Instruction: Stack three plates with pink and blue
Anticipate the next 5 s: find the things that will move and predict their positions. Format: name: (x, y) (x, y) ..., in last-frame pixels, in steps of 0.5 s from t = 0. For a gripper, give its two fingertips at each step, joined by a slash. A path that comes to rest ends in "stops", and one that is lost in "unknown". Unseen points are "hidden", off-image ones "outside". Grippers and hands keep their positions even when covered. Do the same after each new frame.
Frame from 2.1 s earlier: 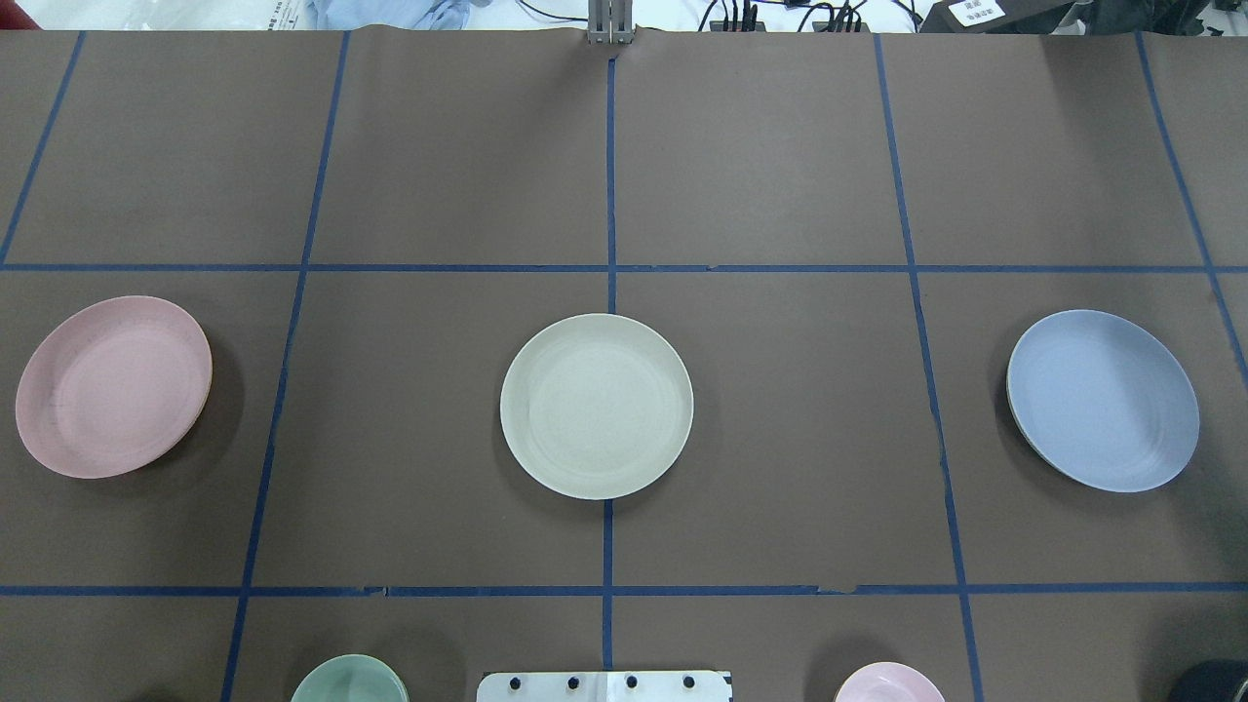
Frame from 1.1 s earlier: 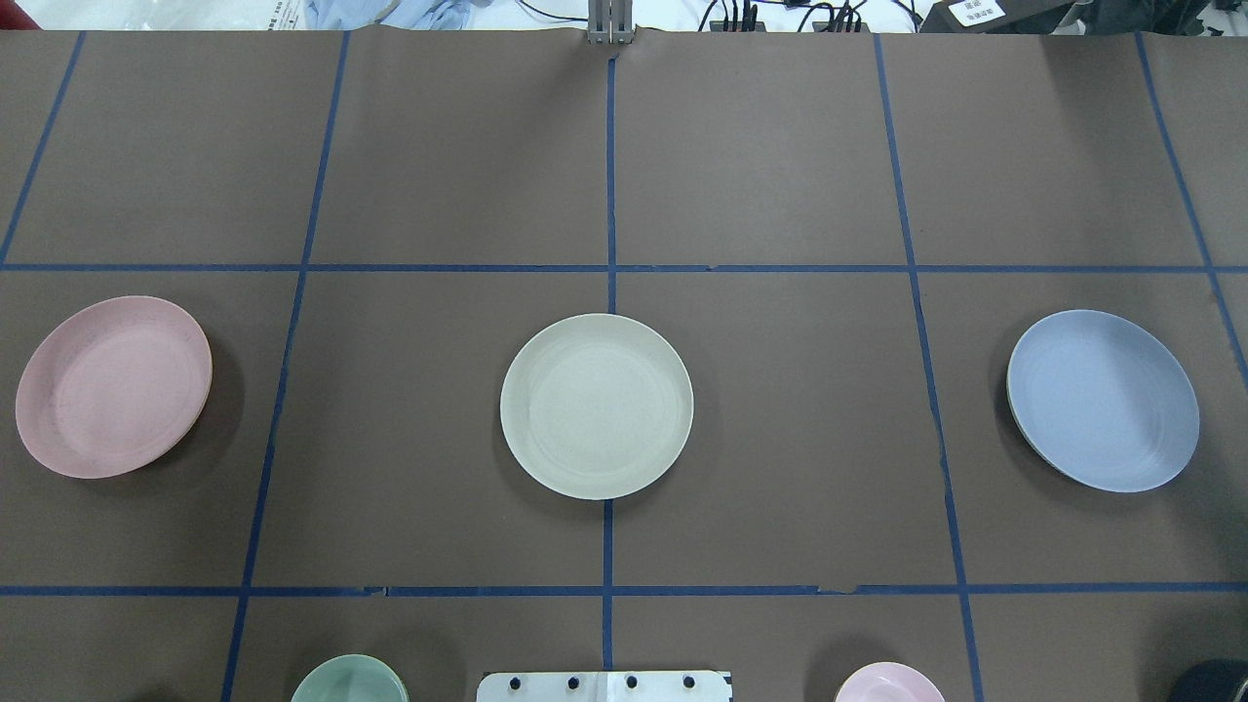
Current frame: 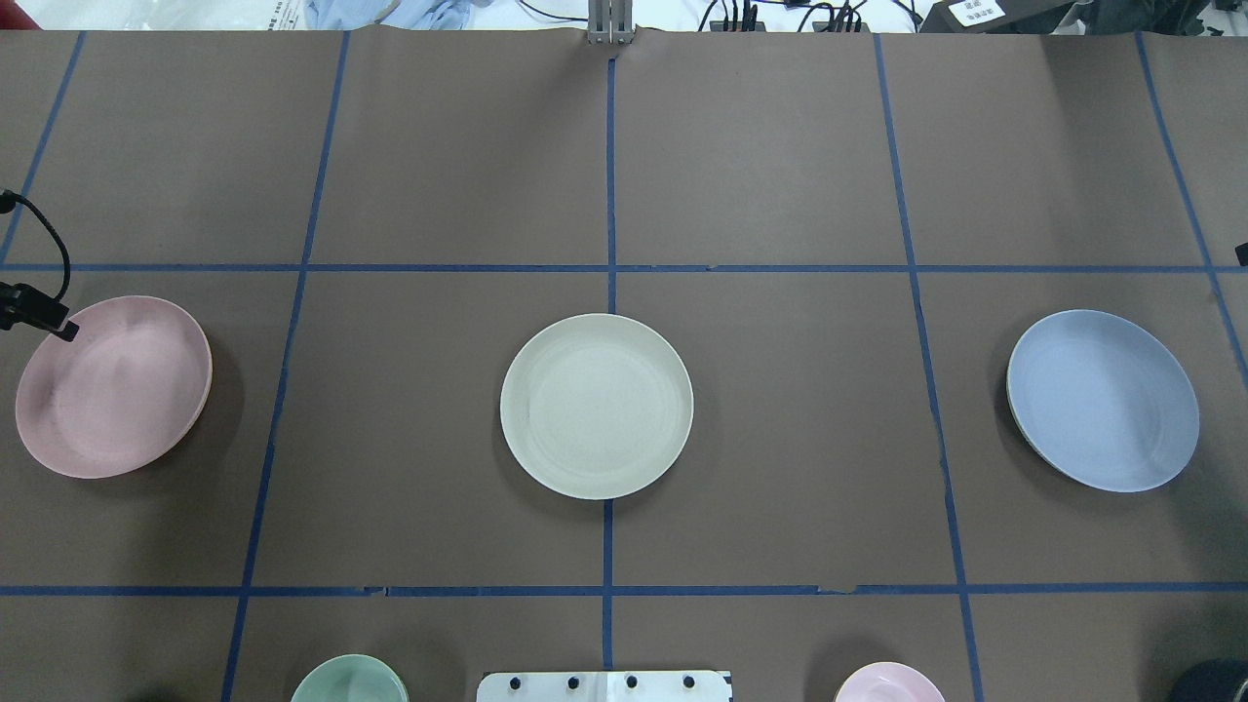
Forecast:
pink plate: (113, 386) (113, 386) (175, 362) (343, 324) (541, 362) (594, 403) stops
robot's left gripper: (12, 320)/(72, 331) (40, 339)/(78, 347) (86, 345)/(91, 346) (249, 314)/(251, 314) (453, 363)/(457, 362) (495, 398)/(499, 397) (471, 370)/(518, 365) (449, 338)/(512, 328) stops
robot's right gripper: (1243, 258)/outside (1234, 260)/outside (1231, 260)/outside (1169, 270)/(1234, 274) (1118, 293)/(1180, 298) (1110, 301)/(1172, 306) (1111, 311)/(1172, 316) (1133, 364)/(1193, 364) (1153, 390)/(1211, 390) (1165, 405)/(1201, 405) (1161, 399)/(1168, 399)

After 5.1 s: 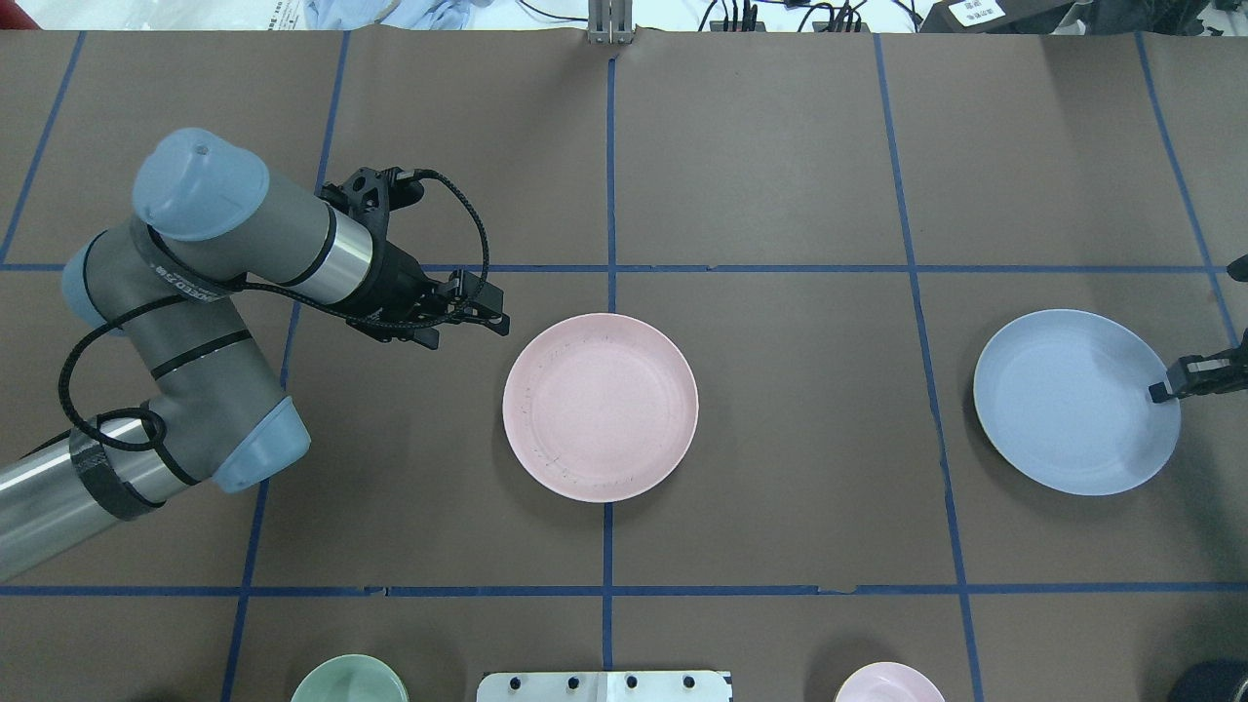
blue plate: (1076, 402) (928, 321) (714, 325) (612, 373) (600, 394) stops
robot's left gripper: (439, 338)/(502, 326) (404, 323)/(466, 313) (334, 269)/(394, 259) (327, 263)/(387, 253) (327, 264)/(388, 252) (320, 267)/(380, 257) (192, 248)/(249, 256) outside/(29, 238) outside outside outside
robot's right gripper: (1151, 392)/(1157, 392) (1021, 326)/(1024, 327) (800, 351)/(803, 353) (698, 402)/(702, 404) (685, 411)/(695, 416) (696, 386)/(750, 413) (904, 326)/(965, 347) (1121, 306)/(1190, 309) outside outside outside

